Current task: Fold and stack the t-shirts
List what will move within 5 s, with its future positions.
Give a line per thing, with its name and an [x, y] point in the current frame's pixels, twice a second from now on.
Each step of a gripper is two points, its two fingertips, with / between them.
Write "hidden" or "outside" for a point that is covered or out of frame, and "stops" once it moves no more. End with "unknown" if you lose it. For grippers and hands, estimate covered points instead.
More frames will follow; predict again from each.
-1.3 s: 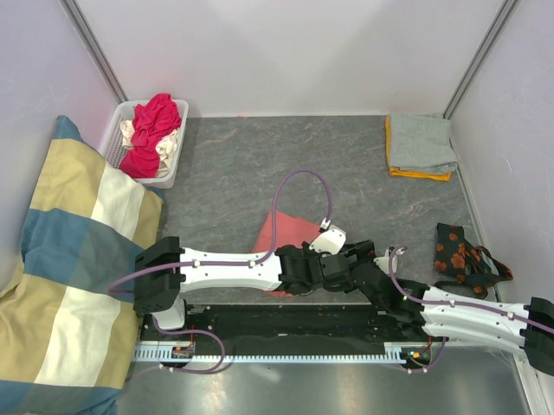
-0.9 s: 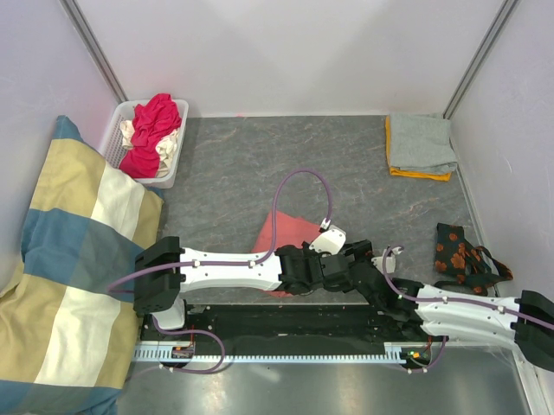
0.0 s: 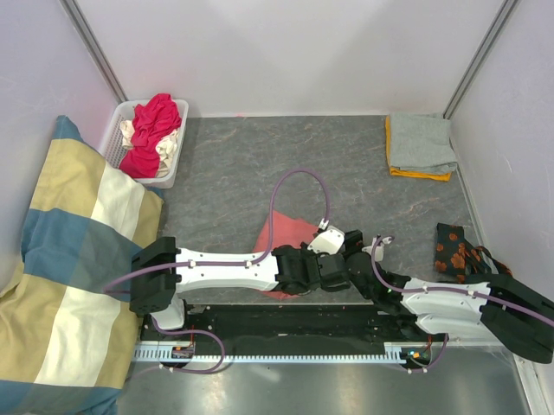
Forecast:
salmon pink folded t-shirt: [287, 253] [287, 253] [287, 253] [288, 253] [289, 253] [292, 251] [304, 218] [334, 181] [364, 155] [382, 140] [392, 132]
robot's left gripper: [306, 269]/[307, 269] [306, 269]/[306, 269] [306, 269]/[306, 269] [306, 269]/[306, 269] [292, 260]/[319, 277] [283, 239]/[316, 254] [247, 228]/[281, 237] [236, 225]/[270, 231] [236, 220]/[269, 223] stops
robot's right gripper: [315, 236]/[319, 256] [307, 239]/[312, 260] [305, 234]/[309, 255] [298, 247]/[299, 251] [299, 247]/[300, 247] [302, 251]/[302, 251] [304, 200]/[304, 200] [350, 166]/[350, 166] [385, 134]/[385, 134] [389, 123]/[389, 123] [398, 110]/[398, 110]

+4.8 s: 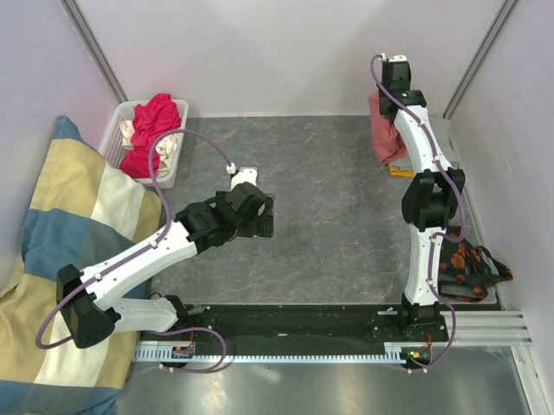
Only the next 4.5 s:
salmon pink folded t-shirt: [390, 130] [396, 134] [398, 135] [401, 135] [404, 135] [407, 136] [410, 140] [415, 141] [419, 139] [419, 139]
robot's left gripper: [238, 222]/[270, 224] [237, 221]/[269, 223] [238, 222]/[270, 224] [238, 222]/[270, 224] [240, 222]/[271, 224] [242, 219]/[274, 222] [244, 218]/[275, 221] [244, 217]/[275, 220] [238, 212]/[269, 214] [221, 225]/[252, 225]
robot's right gripper: [394, 110]/[395, 110] [402, 113]/[403, 113] [408, 118]/[408, 118] [417, 118]/[417, 118] [420, 119]/[420, 119] [428, 119]/[429, 119] [432, 124]/[449, 124] [426, 118]/[451, 122] [374, 153]/[406, 158] [373, 205]/[404, 210]

